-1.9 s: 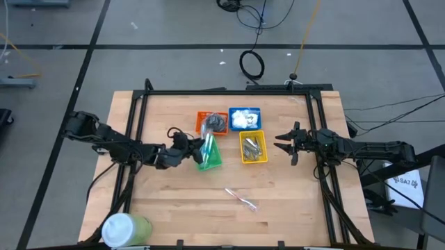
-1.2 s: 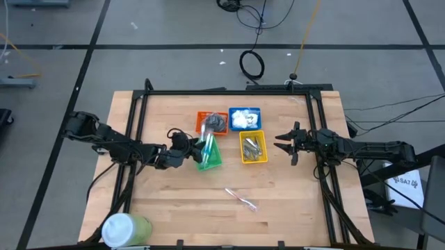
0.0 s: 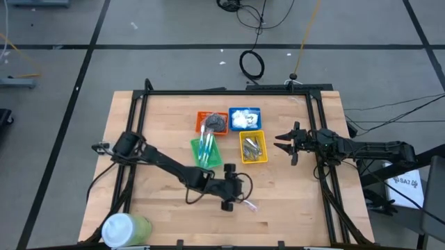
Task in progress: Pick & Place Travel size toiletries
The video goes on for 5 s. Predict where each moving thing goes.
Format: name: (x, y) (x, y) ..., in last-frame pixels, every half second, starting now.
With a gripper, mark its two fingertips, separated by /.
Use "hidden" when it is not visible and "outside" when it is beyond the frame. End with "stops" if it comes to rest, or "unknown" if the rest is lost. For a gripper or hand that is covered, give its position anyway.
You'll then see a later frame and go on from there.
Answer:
wrapped pink toothbrush: (241, 199) (241, 199) (245, 203) (243, 206) (217, 164) (205, 144) (204, 141) (208, 143) (210, 146) stops
robot's left gripper: (245, 181)/(244, 191) (238, 188)/(236, 197) (238, 191)/(236, 200) (237, 204)/(237, 205) (235, 188)/(235, 189) (198, 147)/(198, 147) (204, 147)/(205, 148) (204, 148)/(209, 150) (211, 147)/(217, 154) (205, 146)/(207, 154) (190, 142)/(191, 146)

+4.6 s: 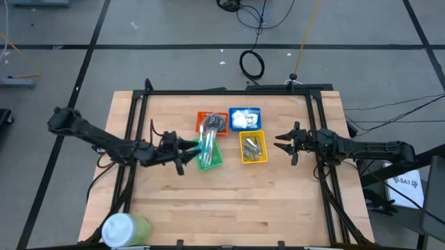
robot's left gripper: (201, 142)/(202, 149) (189, 145)/(189, 147) (185, 139)/(185, 139) (173, 133)/(173, 133) (174, 138)/(174, 138) stops

